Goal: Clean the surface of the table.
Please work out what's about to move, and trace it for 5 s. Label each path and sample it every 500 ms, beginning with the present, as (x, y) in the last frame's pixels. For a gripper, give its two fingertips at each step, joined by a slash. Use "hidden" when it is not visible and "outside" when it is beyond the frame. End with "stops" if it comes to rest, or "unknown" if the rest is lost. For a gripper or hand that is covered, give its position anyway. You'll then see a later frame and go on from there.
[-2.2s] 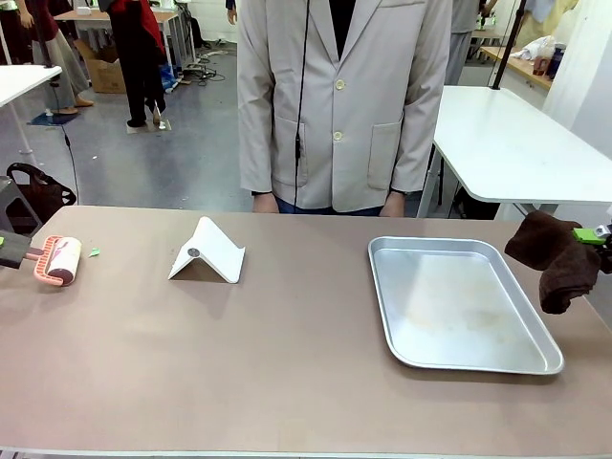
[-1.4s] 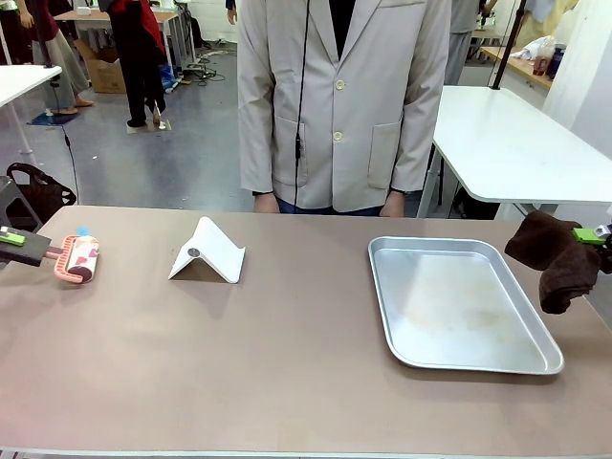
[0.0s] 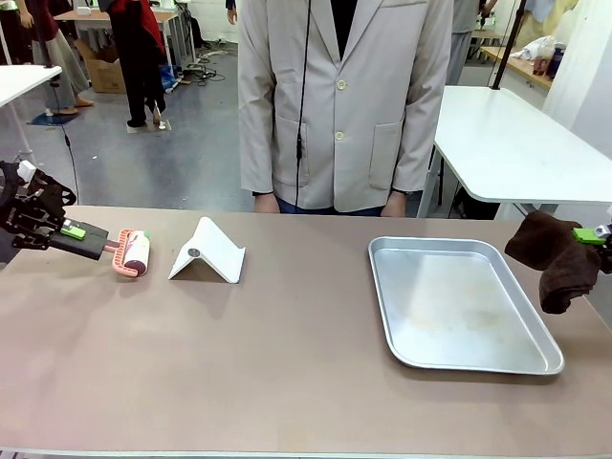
pink lint roller with black handle: (109, 248) (73, 218) (43, 215) (21, 251) (8, 273) (8, 273) (8, 273) (14, 249) (106, 200) (194, 187) (220, 208)
dark brown cloth: (557, 258) (557, 258) (557, 258) (557, 258) (557, 258) (557, 258) (557, 258) (523, 247) (412, 235) (349, 262) (342, 275)
green paper scrap: (146, 234) (110, 195) (78, 186) (50, 220) (33, 241) (33, 241) (33, 241) (55, 223) (154, 186) (233, 181) (253, 208)
robot's left gripper: (82, 238)/(78, 245) (56, 204)/(56, 212) outside outside outside outside outside outside (47, 169)/(44, 180) (176, 160)/(168, 167) (204, 186)/(196, 192)
robot's right gripper: (569, 242)/(573, 237) (569, 242)/(573, 237) (569, 242)/(573, 237) (569, 241)/(573, 237) (569, 241)/(573, 237) (569, 241)/(573, 237) (569, 241)/(573, 237) (543, 232)/(546, 227) (414, 209)/(414, 205) (349, 249)/(347, 247) (340, 260)/(337, 258)

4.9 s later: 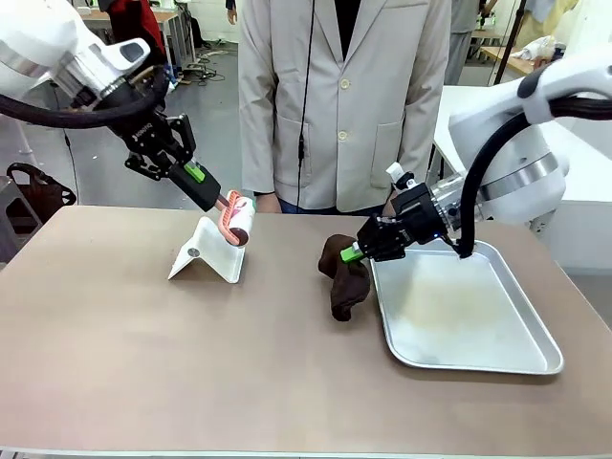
pink lint roller with black handle: (221, 204) (219, 224) (218, 221) (218, 225) (216, 229) (217, 239) stops
dark brown cloth: (345, 274) (329, 276) (329, 277) (326, 285) stops
green paper scrap: (252, 204) (254, 226) (253, 222) (252, 225) hidden hidden hidden hidden hidden hidden hidden
robot's left gripper: (203, 183)/(194, 189) (203, 198)/(194, 203) (203, 196)/(195, 201) (206, 204)/(197, 209) (204, 210)/(196, 215) (206, 221)/(198, 225) (208, 221)/(199, 225) (212, 212)/(179, 227) (200, 206)/(164, 223) (182, 199)/(149, 221) (140, 207)/(124, 239)
robot's right gripper: (344, 261)/(341, 258) (330, 261)/(328, 259) (331, 260)/(329, 257) (329, 274)/(326, 272) (329, 275)/(326, 272) (329, 275)/(326, 272) (330, 276)/(325, 271) (335, 281)/(322, 268) (343, 284)/(320, 261) (347, 278)/(323, 256) (391, 273)/(376, 239)

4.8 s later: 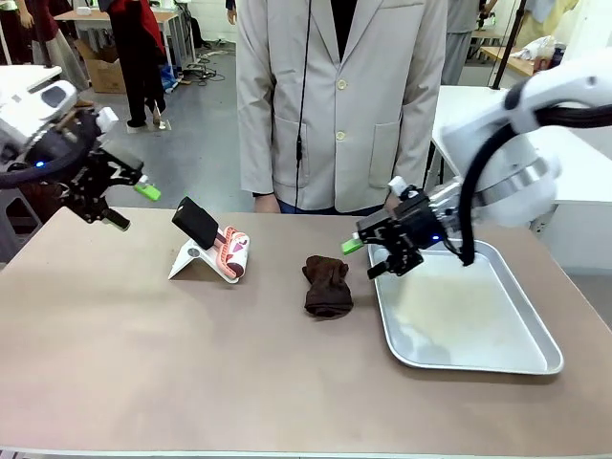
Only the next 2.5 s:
robot's left gripper: (156, 202)/(130, 228) (114, 200)/(115, 244) (81, 193)/(95, 240) (69, 206)/(83, 252) stops
robot's right gripper: (368, 276)/(345, 250) (433, 277)/(436, 235) (494, 287)/(513, 241) (495, 289)/(513, 247) stops

